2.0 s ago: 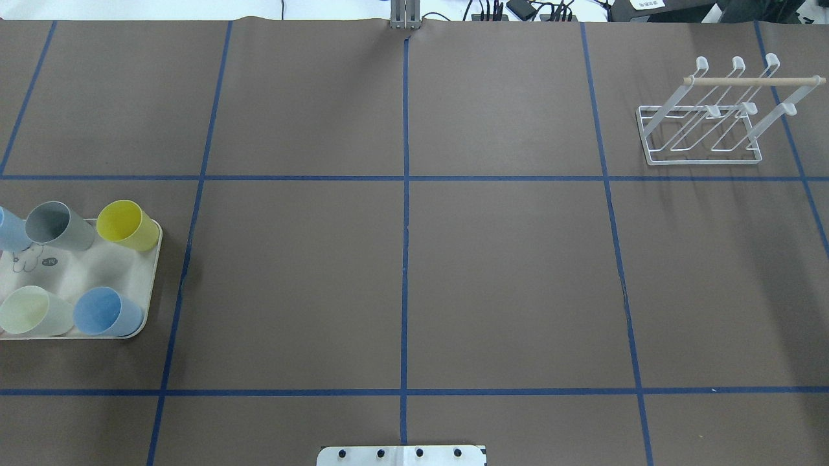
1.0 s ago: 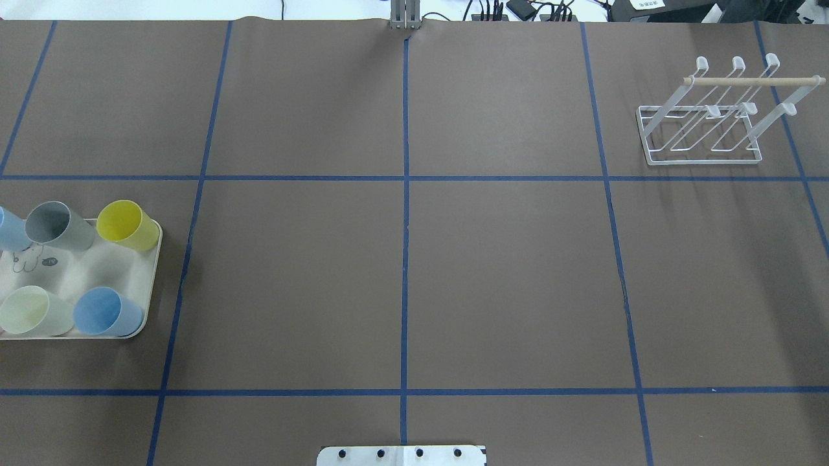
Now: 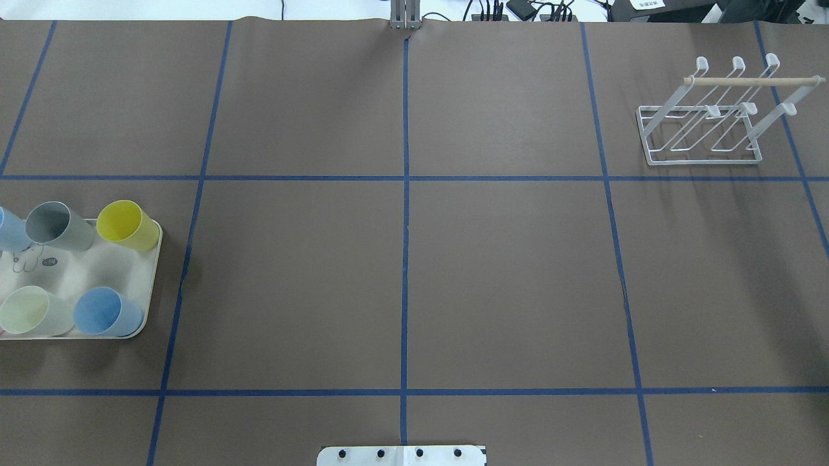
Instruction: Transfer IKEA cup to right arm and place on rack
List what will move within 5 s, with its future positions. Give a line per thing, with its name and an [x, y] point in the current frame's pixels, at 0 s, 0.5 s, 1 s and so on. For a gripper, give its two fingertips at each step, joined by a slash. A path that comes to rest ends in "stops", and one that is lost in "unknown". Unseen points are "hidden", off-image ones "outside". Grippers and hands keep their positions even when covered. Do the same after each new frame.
robot's right gripper: outside outside outside outside [774, 180]/[824, 163] [739, 185]/[790, 170] stops

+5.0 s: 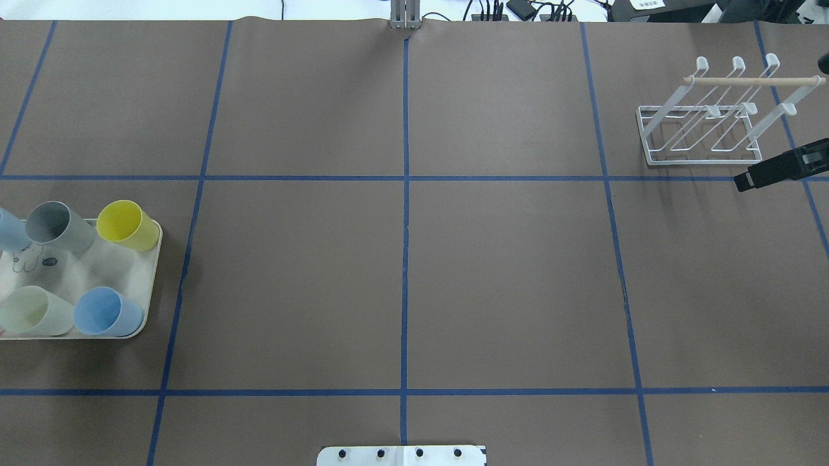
light blue cup: [6, 229] [6, 231] [5, 225] [4, 217] [3, 199] [4, 163] [13, 133] [62, 140] [151, 170] [226, 183] [302, 192]
robot's left gripper: outside outside outside outside outside outside outside [16, 128]/[16, 127] [124, 159]/[124, 159] [191, 175]/[192, 174] [264, 181]/[265, 180]
robot's right gripper: [739, 183]/[790, 168] [740, 181]/[793, 166] [740, 181]/[793, 166] [740, 181]/[792, 166] [736, 177]/[788, 161] [710, 158]/[761, 140] [666, 150]/[710, 125] [621, 150]/[653, 116] [514, 190]/[543, 146] [423, 248]/[450, 196] [396, 277]/[421, 221]

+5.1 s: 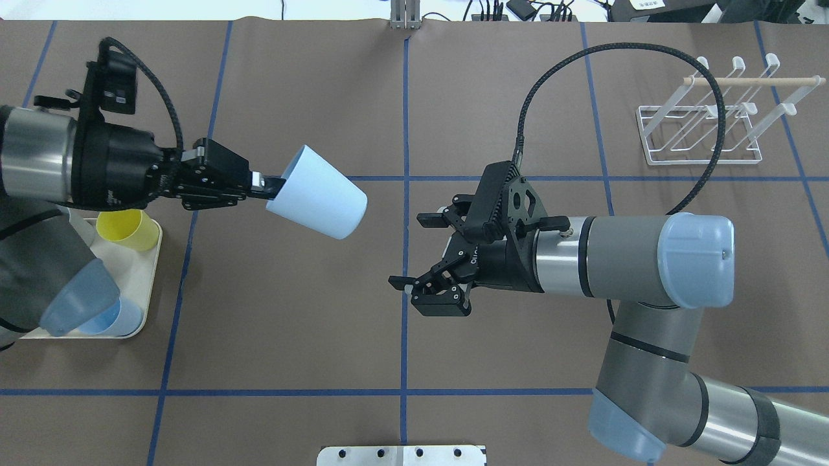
light blue cup: [316, 194] [349, 211] [367, 220] [378, 223] [383, 227] [386, 228] [386, 229] [386, 230] [386, 230] [400, 213] [429, 180]
robot's left gripper: [278, 186]/[278, 185] [319, 210]/[320, 209] [340, 218]/[341, 217] [346, 223]/[346, 222] [350, 225]/[351, 225] [352, 226]/[352, 225] [352, 228]/[353, 227] [353, 229]/[354, 228] [353, 229]/[354, 228] [334, 239]/[356, 217] [279, 216]/[302, 197]
robot's right gripper: [393, 280]/[418, 223] [384, 281]/[410, 222] [383, 280]/[409, 222] [383, 280]/[409, 221] [382, 276]/[408, 218] [381, 276]/[404, 222] [380, 275]/[402, 223] [380, 272]/[400, 224] [380, 269]/[398, 225] [382, 266]/[401, 222] [415, 223]/[435, 183]

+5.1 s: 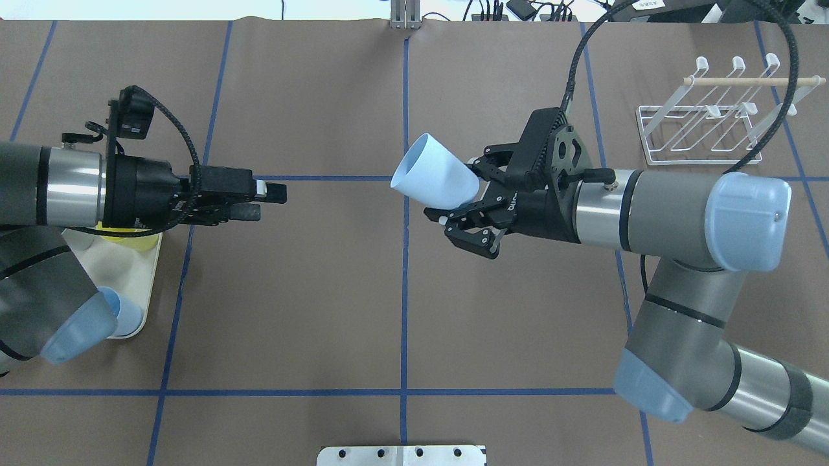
light blue cup: [434, 173] [533, 114] [632, 55] [696, 43] [759, 31] [770, 33] [762, 40] [751, 47] [745, 51] [740, 56] [734, 63]
robot's left gripper: [266, 212]/[288, 195] [191, 197]/[216, 195] [127, 190]/[152, 198] [116, 190]/[141, 200] stops
robot's right gripper: [427, 212]/[447, 172] [519, 146]/[539, 109] [634, 89]/[650, 47] [747, 40]/outside [815, 22]/outside [810, 31]/outside [797, 38]/[777, 6] [790, 40]/[771, 10] [791, 45]/[771, 16] [781, 51]/[762, 22] [781, 56]/[761, 27]

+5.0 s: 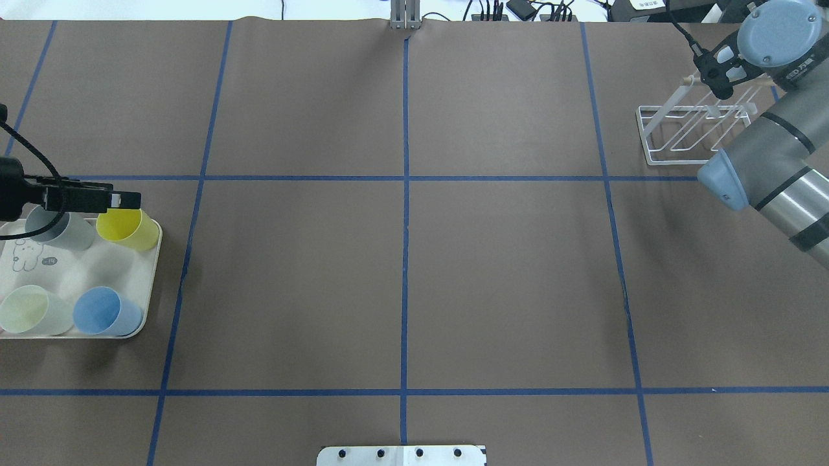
light blue cup: [734, 62] [727, 70] [722, 74] stops
robot's left gripper: [116, 192]/[141, 201] [116, 192]/[141, 201] [117, 192]/[142, 202] [117, 192]/[142, 202] [115, 190]/[139, 200] [67, 171]/[93, 193] [10, 167]/[43, 195] outside/[18, 195] [8, 184]/[48, 210] [23, 205]/[57, 228] [47, 219]/[50, 222]
robot's right gripper: [781, 56]/[761, 27] [776, 58]/[756, 30] [773, 60]/[749, 27] [773, 56]/[745, 15] [764, 48]/outside [733, 84]/[749, 20] [642, 126]/[683, 76] [569, 161]/[611, 116] [560, 169]/[601, 125] stops

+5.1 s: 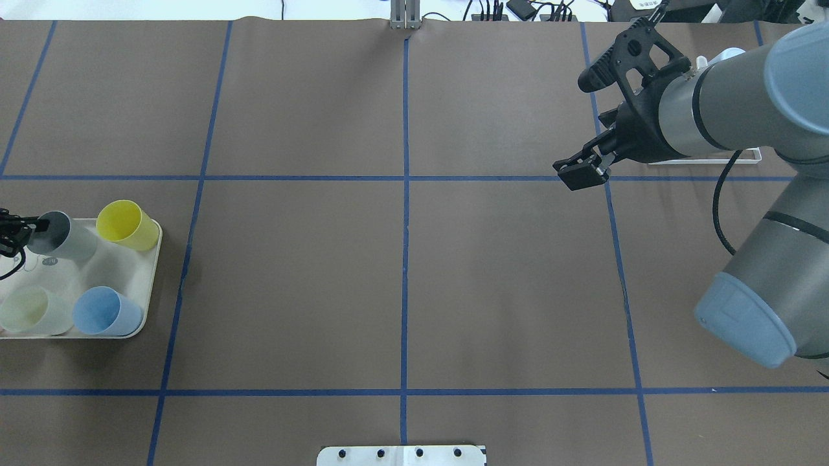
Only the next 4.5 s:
grey cup: [61, 236] [32, 210] [11, 156] [59, 136] [132, 132] [257, 161] [346, 184] [366, 195] [373, 203] [379, 211]
robot's left gripper: [50, 223]/[51, 224] [16, 202]/[18, 202] outside [13, 113]/[14, 113] [140, 130]/[141, 129] [263, 157]/[264, 156] [321, 187]/[321, 186] [337, 197]/[338, 196] [349, 208]/[349, 207] [351, 214]/[352, 213]
robot's right gripper: [559, 169]/[599, 124] [558, 169]/[598, 125] [540, 175]/[579, 129] [493, 197]/[527, 146] [435, 228]/[465, 172] [397, 254]/[426, 194] [386, 266]/[414, 204] [382, 267]/[410, 204] stops

